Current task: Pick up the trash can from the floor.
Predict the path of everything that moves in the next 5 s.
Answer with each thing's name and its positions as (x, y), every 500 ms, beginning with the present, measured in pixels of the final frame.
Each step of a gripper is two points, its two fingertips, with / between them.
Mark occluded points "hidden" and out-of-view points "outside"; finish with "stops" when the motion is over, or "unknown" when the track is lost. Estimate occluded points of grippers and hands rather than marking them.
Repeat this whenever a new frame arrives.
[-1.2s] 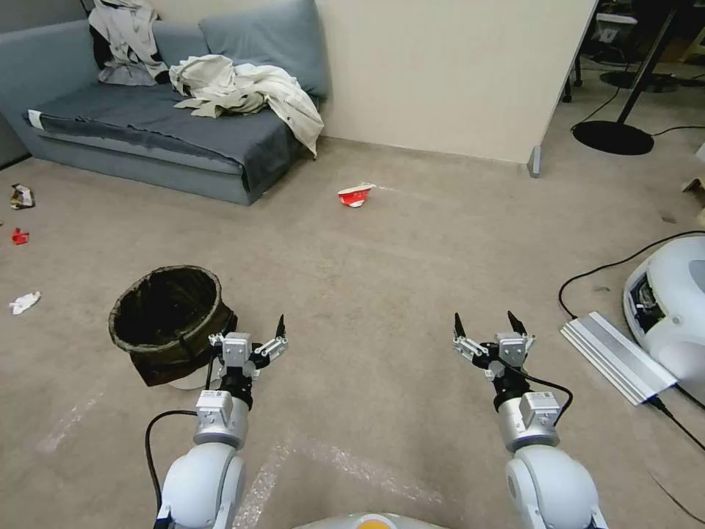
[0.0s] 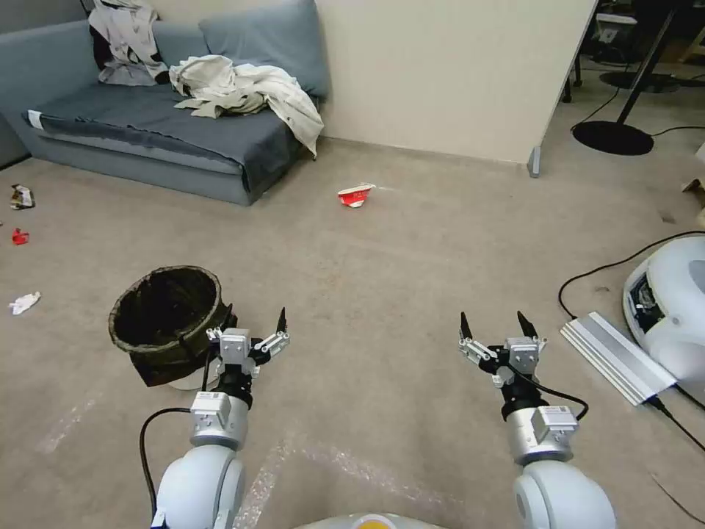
trash can with black liner: (173, 325) (173, 325) (173, 325) (173, 325) (174, 324) (191, 318) (246, 298) (263, 300) (270, 306) (262, 336) (257, 355)
robot's left gripper: (233, 306)/(286, 309) (208, 278)/(277, 280) (202, 289)/(270, 290) (192, 303)/(260, 300) (190, 306)/(258, 302) (192, 307)/(259, 304) (197, 310)/(264, 307) (189, 310)/(257, 306) (183, 310)/(252, 305) (184, 313)/(252, 308) (177, 316)/(244, 309)
robot's right gripper: (519, 310)/(463, 311) (584, 300)/(508, 297) (577, 307)/(504, 303) (568, 311)/(499, 308) (565, 308)/(496, 305) (564, 310)/(495, 307) (564, 311)/(495, 309) (557, 313)/(490, 312) (554, 315)/(488, 314) stops

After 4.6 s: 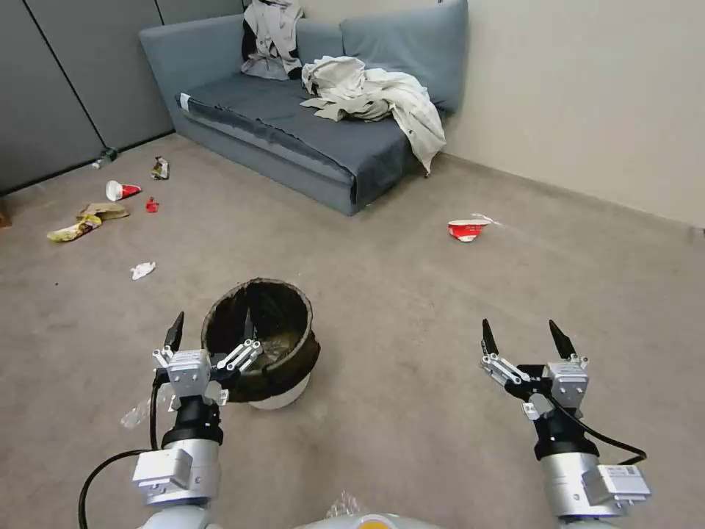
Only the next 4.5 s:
trash can with black liner: (260, 343) (257, 359) (254, 368) (254, 368) (255, 368) (255, 368) (255, 368) (260, 357) (274, 319) (289, 313)
robot's left gripper: (184, 314)/(252, 308) (164, 320)/(231, 311) (154, 334)/(212, 325) (168, 333)/(220, 325) (171, 342)/(219, 332) (180, 352)/(226, 343) (200, 352)/(221, 347) (210, 343)/(214, 342) (219, 295)/(222, 294) (230, 291)/(232, 290)
robot's right gripper: (551, 318)/(486, 317) (551, 319)/(485, 318) (547, 324)/(483, 323) (543, 329)/(481, 328) (539, 336)/(479, 335) (536, 337)/(476, 336) (535, 337)/(475, 337) (537, 335)/(477, 335) (540, 330)/(479, 329) (546, 328)/(484, 326)

